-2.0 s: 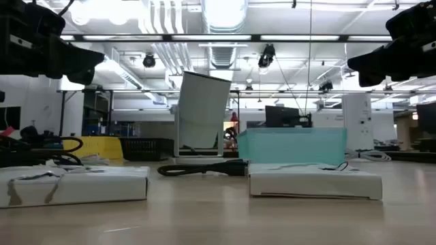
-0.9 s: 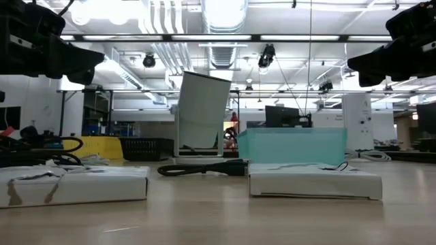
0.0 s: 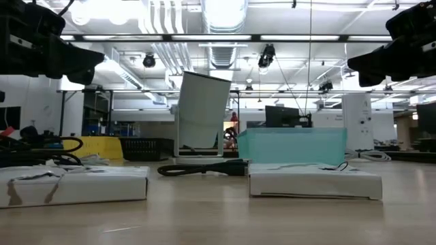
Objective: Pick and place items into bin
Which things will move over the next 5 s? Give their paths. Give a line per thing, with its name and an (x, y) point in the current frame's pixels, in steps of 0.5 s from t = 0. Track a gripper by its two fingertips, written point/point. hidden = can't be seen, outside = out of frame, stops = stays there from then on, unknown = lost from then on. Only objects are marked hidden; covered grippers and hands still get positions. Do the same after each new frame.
robot's left gripper: (101, 65)/(101, 65) (101, 65)/(101, 65) (101, 65)/(101, 65) (101, 65)/(101, 65) (101, 65)/(101, 65) (101, 65)/(101, 65) (101, 65)/(101, 65) (101, 67)/(101, 67) (103, 59)/(103, 59) (120, 28)/(113, 20) (125, 32)/(119, 24)
robot's right gripper: (347, 64)/(347, 64) (347, 64)/(347, 64) (347, 64)/(347, 64) (347, 64)/(347, 64) (347, 64)/(347, 64) (347, 61)/(347, 61) (347, 60)/(347, 60) (347, 63)/(347, 63) (345, 60)/(343, 61) (341, 27)/(336, 36) (329, 9)/(324, 20)

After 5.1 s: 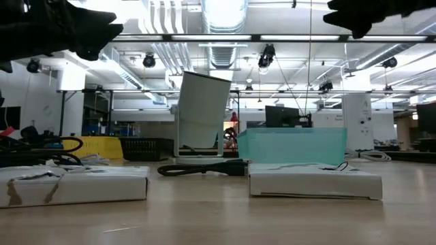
robot's right gripper: (326, 8)/(322, 20) (331, 24)/(328, 36) (348, 31)/(346, 42) (401, 45)/(394, 61) (416, 65)/(426, 75) outside outside outside outside outside outside

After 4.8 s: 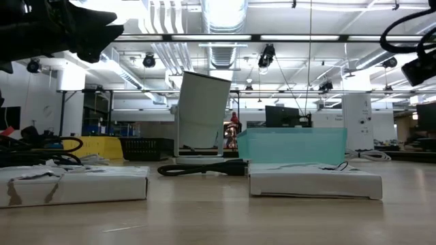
black power adapter: hidden hidden hidden hidden hidden hidden hidden hidden hidden (403, 115) (362, 97)
robot's right gripper: outside outside outside outside outside outside outside outside outside (415, 111)/(401, 116) (372, 95)/(360, 100)

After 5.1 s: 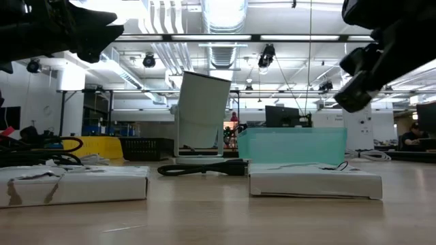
black power adapter: (354, 93) (318, 76) (309, 73) (300, 71) (290, 68) (258, 62) (240, 58) stops
robot's left gripper: (126, 33)/(120, 24) (126, 33)/(120, 24) (126, 33)/(120, 24) (126, 33)/(120, 25) (130, 40)/(124, 33) (136, 50)/(128, 45) (145, 38)/(134, 36) (173, 43)/(166, 43) (217, 51)/(214, 52) (224, 50)/(222, 51) (234, 54)/(233, 55)
robot's right gripper: (363, 90)/(351, 96) (327, 73)/(317, 79) (308, 63)/(300, 67) (306, 56)/(298, 57) (291, 70)/(285, 69) (258, 54)/(253, 55) (239, 57)/(239, 58) (240, 57)/(239, 58) (241, 59)/(240, 60) (241, 59)/(240, 60) (239, 54)/(239, 56)

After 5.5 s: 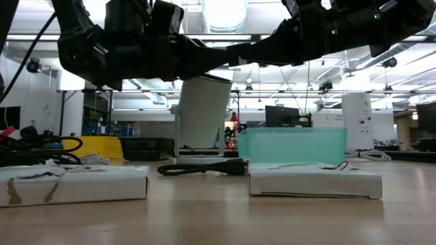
black power adapter: (240, 54) (240, 52) (239, 50) (239, 49) (236, 42) (224, 18) (203, 15) (168, 29) (147, 44) (144, 51) (140, 75)
robot's left gripper: (235, 55)/(234, 56) (237, 55)/(236, 55) (237, 53)/(237, 54) (236, 51)/(235, 50) (234, 43)/(233, 41) (219, 17)/(213, 11) (199, 16)/(197, 8) (160, 27)/(165, 25) (138, 39)/(146, 41) (136, 46)/(144, 49) (136, 70)/(142, 73)
robot's right gripper: (239, 55)/(239, 57) (240, 54)/(239, 56) (240, 56)/(239, 58) (243, 59)/(242, 62) (254, 72)/(251, 73) (255, 76)/(252, 76) (258, 81)/(254, 81) stops

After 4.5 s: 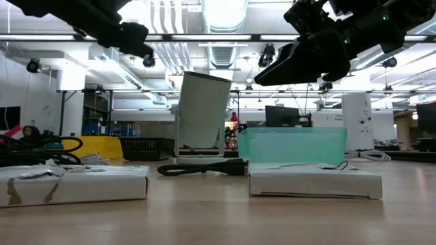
black power adapter: (144, 51) (140, 75) (128, 95) (113, 111) (103, 126) (100, 135) (99, 137) hidden hidden hidden hidden
robot's left gripper: (136, 46)/(144, 49) (136, 70)/(142, 73) (124, 91)/(130, 94) (105, 107)/(112, 109) (99, 123)/(106, 125) (94, 129)/(101, 133) (93, 129)/(100, 134) (93, 129)/(100, 134) (98, 126)/(105, 130) (112, 120)/(119, 121) (118, 112)/(124, 110)

